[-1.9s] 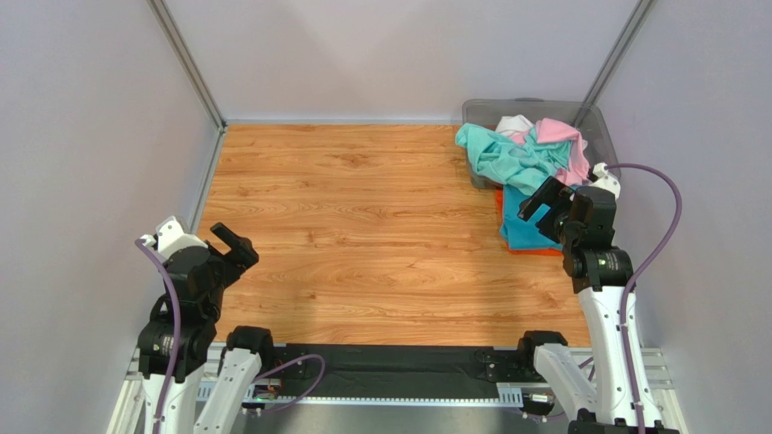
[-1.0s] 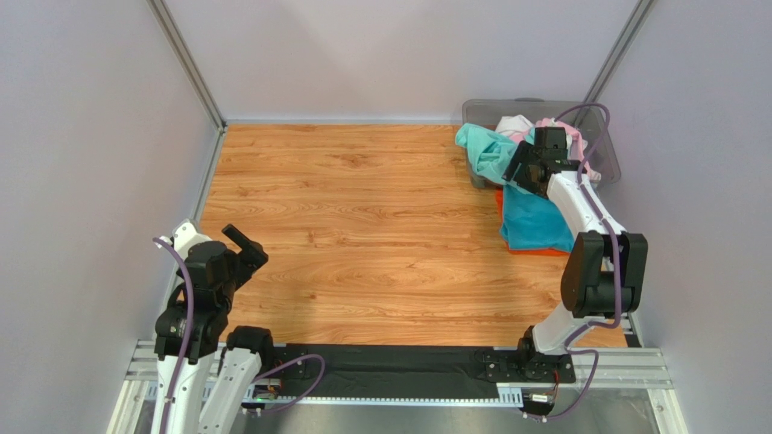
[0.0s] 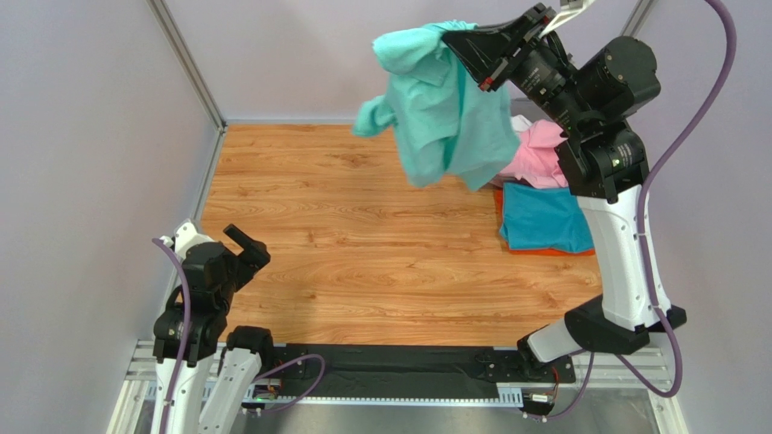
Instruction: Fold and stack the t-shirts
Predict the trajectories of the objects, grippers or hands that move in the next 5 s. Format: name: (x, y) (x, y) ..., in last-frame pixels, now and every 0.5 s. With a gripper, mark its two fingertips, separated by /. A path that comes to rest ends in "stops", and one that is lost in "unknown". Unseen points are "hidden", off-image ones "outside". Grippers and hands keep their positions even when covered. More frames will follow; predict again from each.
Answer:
mint green t-shirt: (443, 106) (369, 249) (375, 272) (375, 272) (375, 272) (375, 272) (375, 272) (375, 272) (362, 238) (363, 213) (391, 257)
robot's left gripper: (234, 268)/(262, 243) (234, 274)/(262, 249) (272, 284)/(300, 263) (288, 268)/(308, 253) (285, 236)/(307, 220) (295, 226)/(303, 221) (300, 224)/(300, 224) (298, 229)/(298, 229) (263, 188)/(263, 188) (187, 176)/(187, 176) (176, 164)/(176, 164)
robot's right gripper: (449, 30)/(449, 30) (447, 172)/(457, 173) (448, 218)/(481, 222) (416, 228)/(447, 225) (410, 221)/(440, 217) (412, 222)/(440, 218) (414, 222)/(438, 218) (434, 218)/(434, 218) (447, 176)/(447, 176) (498, 152)/(498, 152) (501, 131)/(501, 131)

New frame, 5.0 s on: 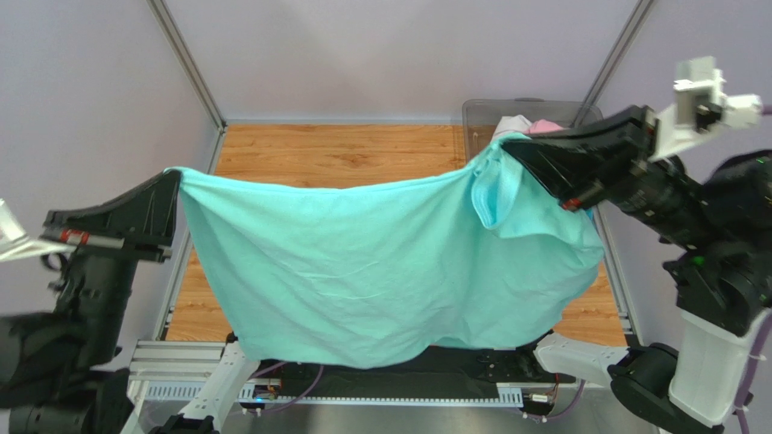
mint green t-shirt: (392, 257) (375, 273) (380, 266) stops
robot's left gripper: (176, 164)/(176, 164) (266, 194)/(270, 192) (251, 212)/(282, 195) (283, 254)/(309, 237) (289, 260)/(315, 243) (282, 262)/(309, 244) stops
robot's right gripper: (501, 131)/(501, 131) (391, 160)/(397, 159) (389, 174)/(414, 172) (400, 190)/(420, 183) (405, 193)/(418, 187) (419, 183)/(420, 182) (431, 143)/(432, 142) (414, 145)/(441, 131) (415, 140)/(449, 134) (398, 157)/(427, 152) (413, 189)/(441, 186)

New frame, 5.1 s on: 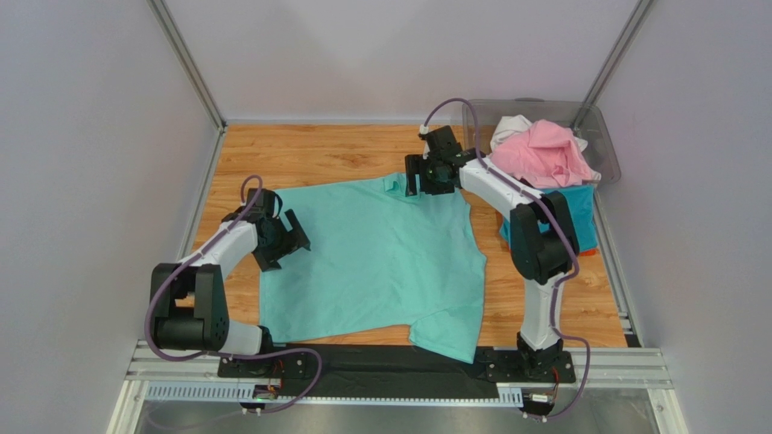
mint green t-shirt: (379, 260) (379, 260) (379, 259) (379, 257) (379, 256) (376, 241) (373, 222) stops
robot's left gripper: (281, 266)/(308, 248) (279, 268)/(307, 251) (279, 268)/(306, 251) (277, 262)/(305, 245) (278, 264)/(306, 247) (282, 239)/(309, 224) (283, 207)/(310, 194) (256, 238)/(286, 219) (252, 285)/(272, 265) (260, 266)/(266, 259) (263, 264)/(263, 264)
robot's right gripper: (408, 193)/(432, 192) (408, 180)/(410, 180) (426, 142)/(430, 146) (411, 138)/(435, 152) (421, 225)/(452, 228) (420, 218)/(451, 220) (424, 198)/(454, 202) (426, 199)/(460, 201) (428, 253)/(457, 254) (428, 250)/(456, 249) (423, 271)/(452, 265)

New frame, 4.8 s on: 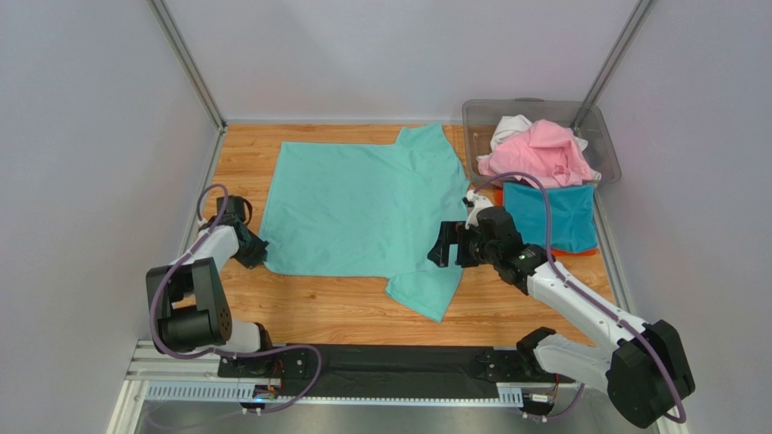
mint green t-shirt: (372, 216) (372, 218) (371, 219) (371, 230) (370, 235) (369, 227) (370, 219) (370, 214) (370, 213) (370, 212) (369, 223)
robot's left gripper: (263, 261)/(263, 261) (264, 268)/(264, 268) (264, 269)/(264, 269) (263, 276)/(263, 276) (262, 290)/(262, 290) (258, 271)/(258, 271) (260, 252)/(260, 252) (262, 242)/(262, 242) (253, 240)/(272, 214) (273, 238)/(297, 216) (272, 256)/(296, 235)
robot's right gripper: (428, 256)/(456, 253) (413, 313)/(439, 299) (433, 323)/(449, 316) (441, 325)/(441, 325) (442, 332)/(442, 332) (438, 272)/(438, 272) (443, 229)/(443, 229) (442, 207)/(442, 207) (426, 201)/(455, 197) (416, 231)/(449, 226) (421, 254)/(453, 250)

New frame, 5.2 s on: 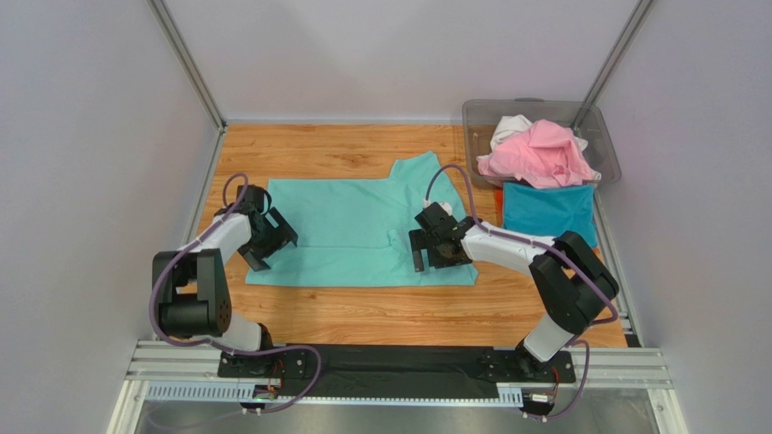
mint green t-shirt: (368, 229) (367, 260) (367, 260) (367, 260) (367, 260) (367, 260) (367, 261) (367, 262) (365, 264) (365, 271) (363, 281)
robot's left gripper: (270, 267)/(295, 245) (263, 295)/(288, 271) (254, 234)/(279, 211) (255, 209)/(269, 198) (267, 205)/(267, 205) (273, 213)/(273, 213) (272, 214)/(272, 214) (274, 218)/(274, 218) (270, 216)/(270, 216) (260, 236)/(260, 236) (251, 246)/(251, 246)
robot's right gripper: (420, 268)/(453, 263) (425, 299)/(460, 293) (427, 232)/(463, 231) (436, 230)/(471, 229) (437, 226)/(471, 226) (423, 180)/(455, 183) (420, 178)/(447, 180) (430, 180)/(435, 180) (434, 187)/(434, 187) (441, 218)/(441, 218) (450, 241)/(450, 241)

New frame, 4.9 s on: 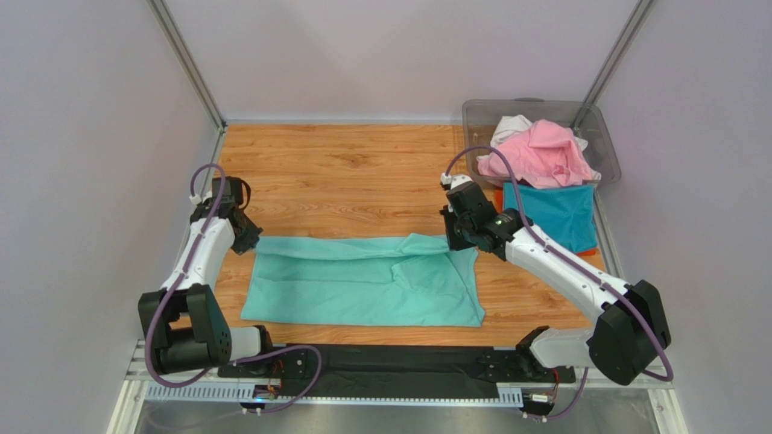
robot's left gripper: (251, 246)/(251, 246) (248, 251)/(248, 251) (239, 279)/(261, 257) (251, 272)/(275, 246) (270, 282)/(294, 259) (267, 281)/(293, 259) (265, 280)/(291, 259) (264, 277)/(290, 255) (269, 274)/(295, 253) (286, 270)/(314, 252) (292, 279)/(319, 262)
robot's right gripper: (450, 240)/(450, 240) (455, 263)/(455, 263) (445, 301)/(463, 298) (414, 272)/(446, 265) (393, 275)/(424, 266) (375, 318)/(405, 305) (381, 322)/(412, 307) (372, 324)/(403, 308) (376, 319)/(406, 305) (413, 320)/(446, 316) (412, 270)/(442, 276)

